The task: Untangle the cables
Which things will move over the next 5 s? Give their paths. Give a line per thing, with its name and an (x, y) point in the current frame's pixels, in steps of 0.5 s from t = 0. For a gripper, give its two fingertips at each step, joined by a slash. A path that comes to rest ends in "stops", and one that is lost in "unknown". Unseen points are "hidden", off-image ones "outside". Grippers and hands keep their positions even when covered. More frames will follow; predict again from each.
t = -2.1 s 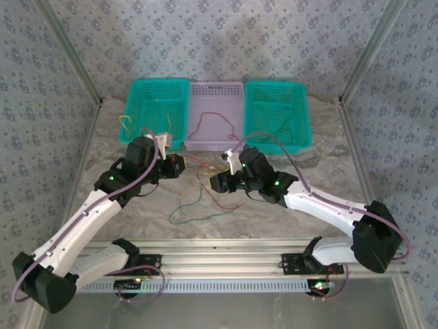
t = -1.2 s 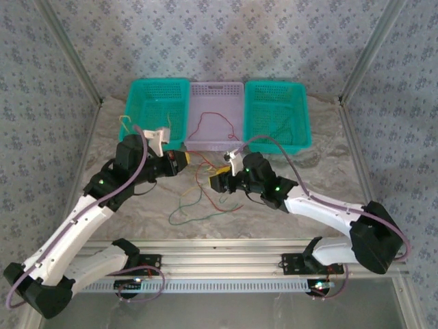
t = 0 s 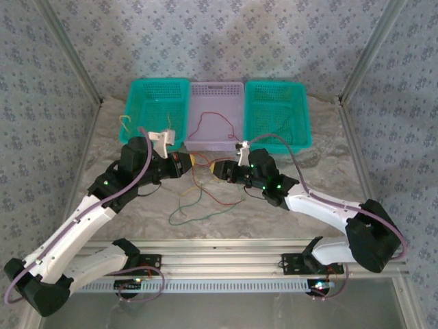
red cable: (205, 161) (205, 160) (207, 158) (207, 156) (205, 153) (207, 128) (211, 109) (218, 106) (223, 105) (222, 106) (220, 108)
yellow cable: (218, 171) (220, 173) (222, 173) (224, 173) (225, 173) (244, 172) (258, 172) (261, 176) (263, 179) (262, 177) (261, 175)
yellow cable: (224, 175) (225, 175) (227, 175) (228, 175) (229, 175) (248, 172) (263, 171) (268, 174) (272, 176) (273, 174) (274, 172)
robot's left gripper: (193, 159)/(193, 159) (190, 157)/(190, 157) (192, 154)/(192, 154) (191, 150)/(191, 150) (189, 149)/(189, 149) (144, 126)/(144, 126) (176, 105)/(176, 105) (179, 87)/(180, 87) (197, 107)/(198, 107) (198, 121)/(198, 121) (200, 128)/(212, 130)
robot's right gripper: (212, 167)/(218, 168) (217, 175)/(225, 174) (223, 178)/(228, 177) (211, 180)/(221, 176) (218, 170)/(218, 170) (257, 170)/(257, 170) (261, 168)/(261, 168) (266, 173)/(266, 173) (266, 176)/(267, 176) (267, 174)/(267, 174) (266, 171)/(267, 171)

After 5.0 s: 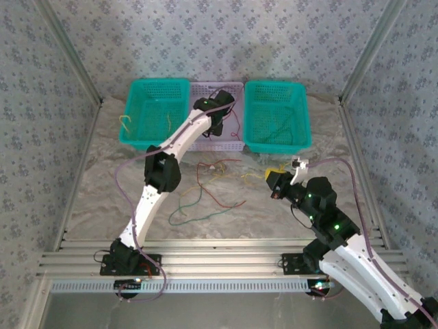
yellow cable: (261, 175) (258, 171) (250, 165) (243, 166) (237, 167) (228, 168) (218, 168) (215, 171) (216, 175) (222, 175) (222, 178)
yellow cable: (274, 172) (270, 167) (262, 161) (256, 160) (249, 161) (241, 164) (232, 167) (223, 167) (216, 167) (220, 168) (218, 171)
robot's left gripper: (200, 128)/(212, 130) (197, 116)/(218, 117) (210, 148)/(228, 143) (229, 164)/(242, 165) (227, 159)/(234, 160) (233, 160)/(233, 160) (222, 152)/(222, 152) (217, 141)/(217, 141) (214, 138)/(214, 138) (215, 140)/(215, 140) (216, 146)/(216, 146)
robot's right gripper: (266, 171)/(267, 171) (264, 164)/(264, 164) (256, 155)/(256, 155) (249, 156)/(249, 156) (244, 159)/(244, 159) (242, 160)/(242, 160) (241, 163)/(247, 162) (241, 168)/(249, 168) (229, 174)/(236, 173) (230, 170)/(236, 168) (233, 164)/(239, 162)

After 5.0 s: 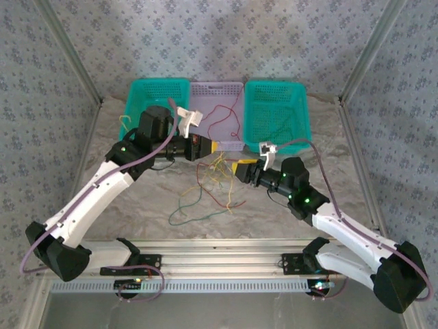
yellow cable: (222, 178) (222, 179) (218, 174) (201, 161) (167, 145) (132, 129) (132, 130) (141, 125) (146, 122) (156, 124) (160, 125)
yellow cable: (218, 171) (220, 171) (229, 171) (246, 174) (258, 179) (271, 184) (268, 184) (265, 182) (256, 176) (238, 164) (216, 154)
robot's left gripper: (216, 146)/(216, 146) (217, 149)/(217, 149) (216, 149)/(216, 149) (179, 127)/(179, 127) (140, 114)/(140, 114) (100, 92)/(100, 92) (115, 84)/(115, 84) (122, 69)/(122, 69) (141, 82)/(141, 82) (149, 94)/(156, 93) (135, 94)/(158, 86)
robot's right gripper: (233, 164)/(239, 162) (228, 167)/(233, 166) (228, 169)/(228, 169) (268, 165)/(268, 165) (280, 173)/(280, 173) (287, 185)/(287, 185) (283, 181)/(283, 181) (281, 179)/(281, 179) (275, 172)/(275, 172) (258, 157)/(258, 157) (223, 111)/(223, 111)

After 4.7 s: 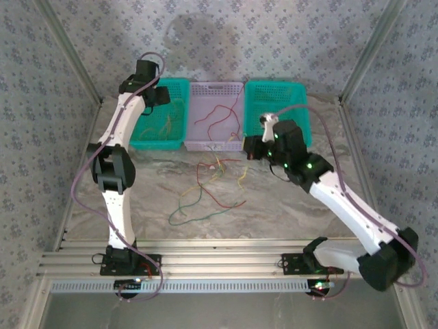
yellow cable: (231, 159) (206, 151) (182, 143) (162, 137) (161, 137) (161, 136) stops
robot's left gripper: (148, 101)/(163, 97) (114, 89)/(141, 78) (112, 149)/(136, 136) (106, 160)/(130, 147) (106, 160)/(131, 147) (106, 160)/(131, 147) (107, 160)/(131, 147) (119, 165)/(144, 153) (125, 175)/(150, 165) (127, 179)/(152, 169) (129, 179)/(154, 169)
robot's right gripper: (245, 141)/(245, 141) (204, 103)/(204, 103) (179, 106)/(179, 106) (163, 130)/(163, 130) (169, 123)/(169, 123) (168, 123)/(170, 123) (162, 120)/(172, 120) (166, 94)/(181, 91) (199, 169)/(212, 164) (191, 178)/(202, 174) (194, 173)/(201, 172)

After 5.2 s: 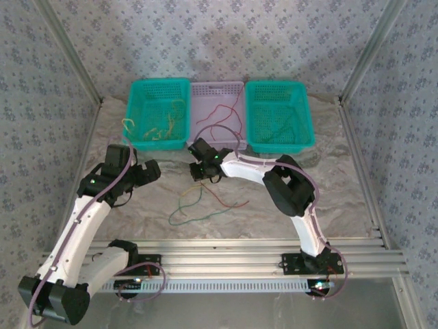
red cable: (218, 184) (216, 166) (215, 147) (220, 126) stops
yellow cable: (200, 186) (200, 186) (200, 186) (200, 186) (200, 186) (200, 186) (200, 186) (200, 186) (199, 186) (196, 181) (193, 177)
robot's left gripper: (129, 179)/(154, 169) (129, 172)/(154, 163) (128, 169)/(154, 161) (128, 170)/(153, 162) (127, 170)/(153, 162) (127, 170)/(153, 162) (144, 184)/(168, 177) (166, 193)/(187, 190) (175, 193)/(186, 192) (178, 194)/(193, 193) (183, 197)/(187, 197)
robot's right gripper: (196, 173)/(198, 172) (191, 161)/(192, 161) (199, 131)/(200, 131) (200, 98)/(200, 98) (206, 111)/(207, 111) (199, 104)/(209, 102) (208, 157)/(219, 153) (225, 187)/(235, 181) (228, 206)/(238, 201) stops

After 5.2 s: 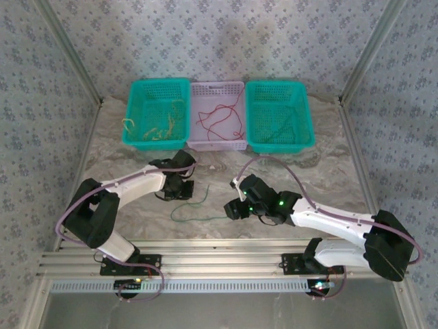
yellow cable: (192, 175) (182, 158) (187, 148) (190, 138) (187, 130) (186, 131) (185, 129) (171, 121) (155, 110) (161, 111) (163, 113)
green cable: (198, 208) (208, 202) (206, 192) (205, 182) (203, 172) (197, 174) (202, 176) (216, 176) (243, 173) (258, 172) (264, 174)
robot's left gripper: (185, 196)/(185, 196) (187, 180)/(187, 180) (186, 163)/(186, 163) (190, 157)/(190, 157) (187, 149)/(187, 149) (187, 149)/(187, 149) (187, 149)/(187, 149) (175, 137)/(175, 137) (154, 127)/(154, 127) (162, 120)/(162, 120) (165, 118)/(165, 118)
robot's right gripper: (227, 208)/(237, 203) (225, 210)/(242, 202) (218, 204)/(235, 195) (196, 202)/(210, 188) (203, 186)/(206, 184) (196, 187)/(206, 179) (195, 183)/(196, 183) (203, 185)/(203, 185) (234, 172)/(234, 172) (252, 172)/(252, 172) (256, 174)/(256, 174)

